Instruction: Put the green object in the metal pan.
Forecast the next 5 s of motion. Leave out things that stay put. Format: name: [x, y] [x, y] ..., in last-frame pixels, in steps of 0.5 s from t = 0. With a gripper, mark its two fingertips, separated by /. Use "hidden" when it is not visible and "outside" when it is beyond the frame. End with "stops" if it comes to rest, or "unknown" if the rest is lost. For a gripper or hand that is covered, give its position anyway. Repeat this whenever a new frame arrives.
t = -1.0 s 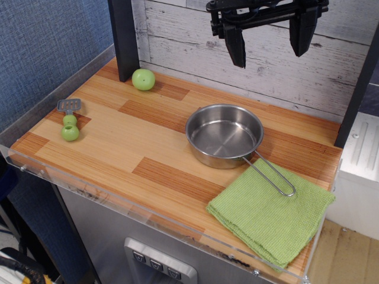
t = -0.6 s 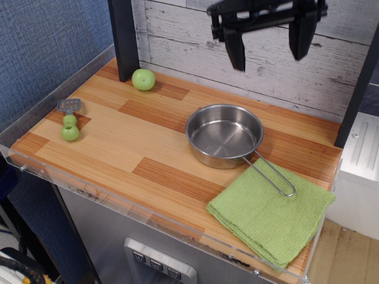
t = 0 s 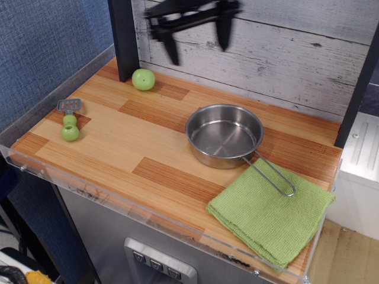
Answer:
green toy pear: [143, 79] [143, 79] [143, 79] [143, 79] [143, 79] [141, 80] [142, 81] [170, 65] [207, 60] [228, 89] [210, 109]
black robot gripper: [176, 65]/[224, 50] [131, 58]/[176, 45] [126, 61]/[166, 51] [125, 75]/[163, 65] [127, 91]/[162, 82] [131, 98]/[159, 91] [132, 99]/[159, 92] [159, 85]/[189, 77] [194, 83]/[229, 75] [212, 112]/[250, 106] [194, 131]/[231, 127]

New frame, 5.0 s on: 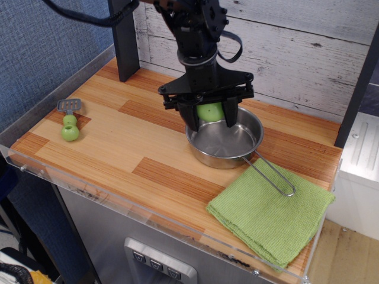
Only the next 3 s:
green toy pear: [210, 109] [206, 116] [207, 125] [210, 136] [210, 136] [213, 133] [213, 131]
metal pan with wire handle: [226, 137] [224, 138] [219, 140] [216, 142] stops
black robot gripper: [194, 131]/[231, 127] [192, 138]/[226, 134] [193, 145]/[227, 142] [189, 149]/[231, 146] [193, 136]/[238, 133] [201, 103]/[250, 98] [205, 80]/[258, 73]

